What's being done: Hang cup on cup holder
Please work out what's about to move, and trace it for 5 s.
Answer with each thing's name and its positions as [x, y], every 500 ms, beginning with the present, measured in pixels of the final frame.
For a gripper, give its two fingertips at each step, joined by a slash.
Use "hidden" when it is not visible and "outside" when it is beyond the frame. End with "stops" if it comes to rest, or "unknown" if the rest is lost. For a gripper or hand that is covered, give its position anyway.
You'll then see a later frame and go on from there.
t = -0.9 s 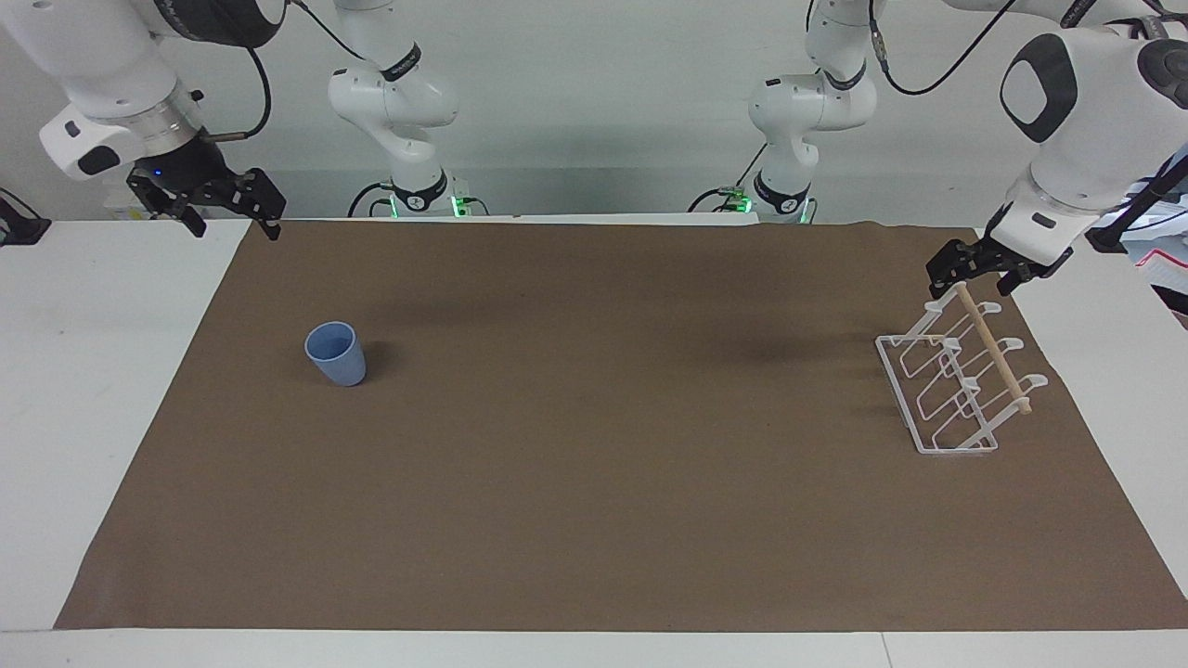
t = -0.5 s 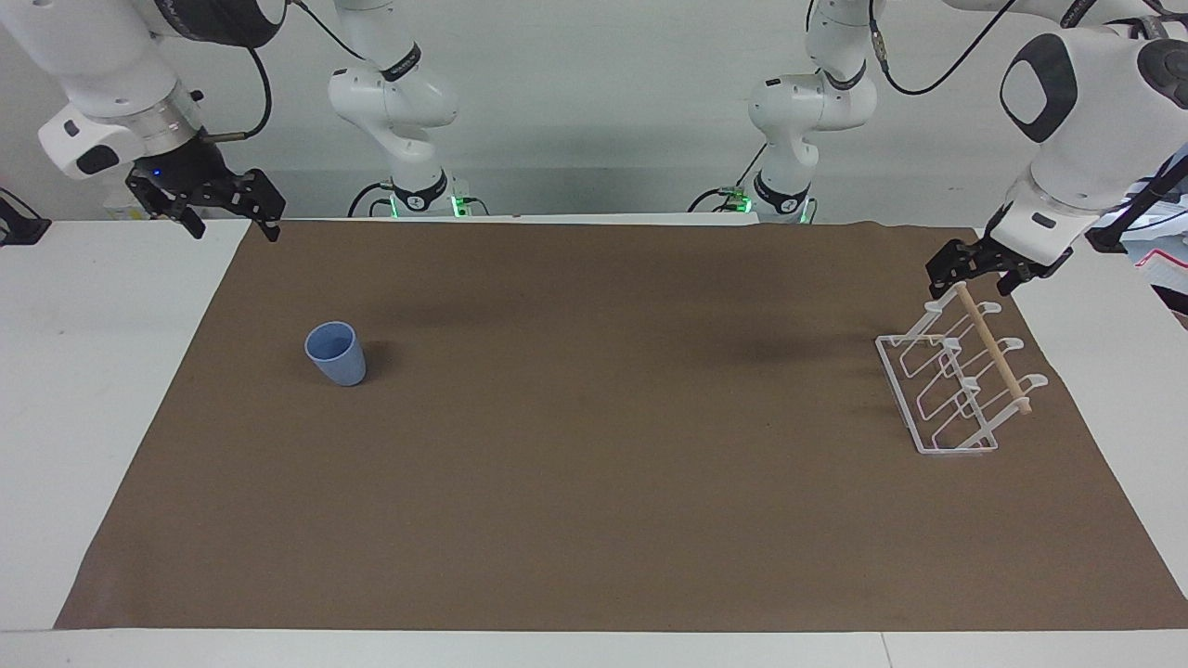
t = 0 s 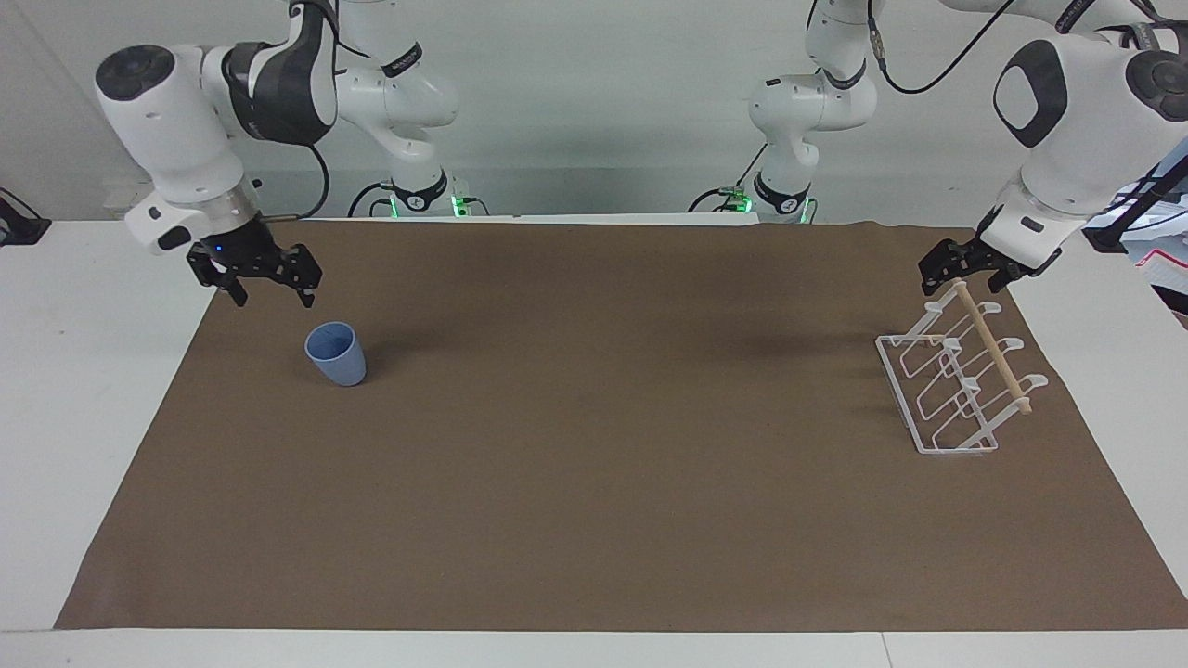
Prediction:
blue plastic cup: [336, 353] [336, 353] [337, 354] [340, 348] [469, 325] [635, 290] [698, 271] [696, 268] [694, 267] [696, 267] [748, 285]
left gripper: [241, 304]/[308, 304] [268, 335]/[327, 325] [293, 352]/[331, 338] [314, 354]/[333, 340] [442, 331]/[453, 319] [605, 296]/[614, 284] [666, 277]/[675, 264] [665, 275]/[674, 262] [665, 275]/[674, 262] [662, 277]/[671, 259] [572, 311]/[605, 290]
right gripper: [928, 293]/[995, 289] [926, 291]/[993, 288] [925, 291]/[991, 288] [925, 291]/[990, 288] [913, 295]/[960, 285] [845, 295]/[868, 285] [792, 290]/[799, 238] [733, 291]/[729, 237] [700, 296]/[705, 241] [695, 297]/[704, 243] [749, 312]/[757, 260]

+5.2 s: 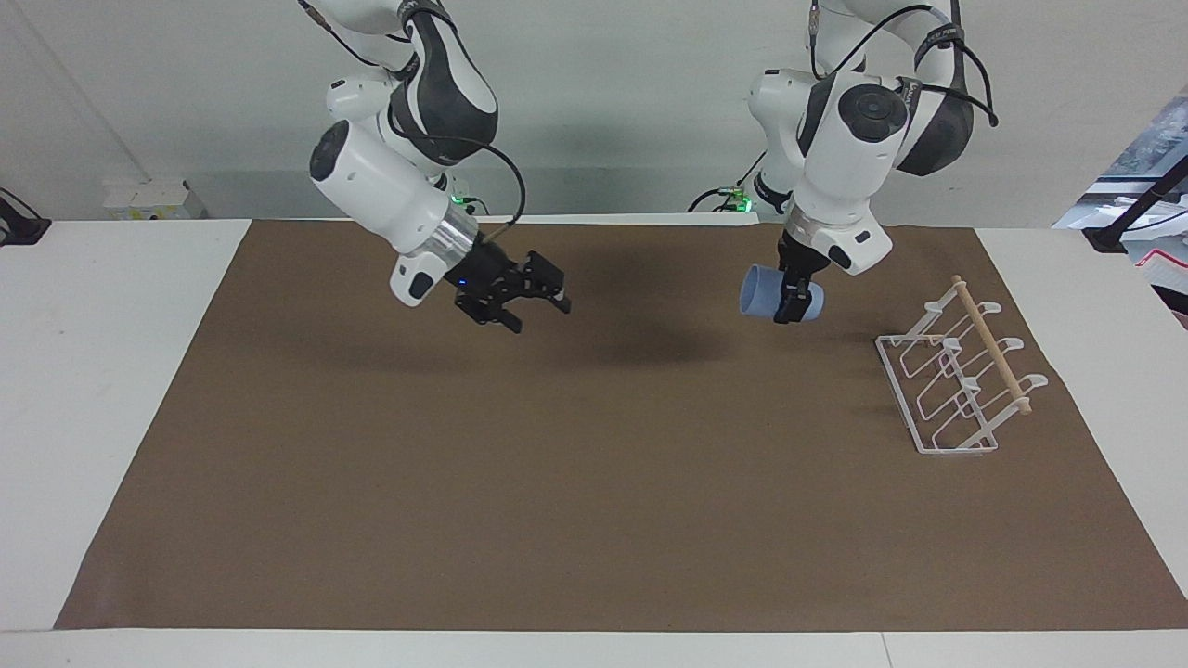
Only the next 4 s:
blue plastic cup: [780, 295] [909, 335] [969, 347] [997, 353] [977, 376] [948, 395] stops
left gripper: [518, 330]/[566, 310] [309, 300]/[376, 297] [235, 233]/[307, 238] [229, 235]/[302, 237] [229, 232]/[301, 234] stops
right gripper: [781, 321]/[789, 271] [896, 365]/[905, 308] [953, 384]/[957, 316] [983, 392]/[982, 327] [974, 406]/[973, 342] [966, 408]/[974, 339] [972, 347]/[989, 286] [933, 317]/[973, 308] [911, 288]/[973, 278]

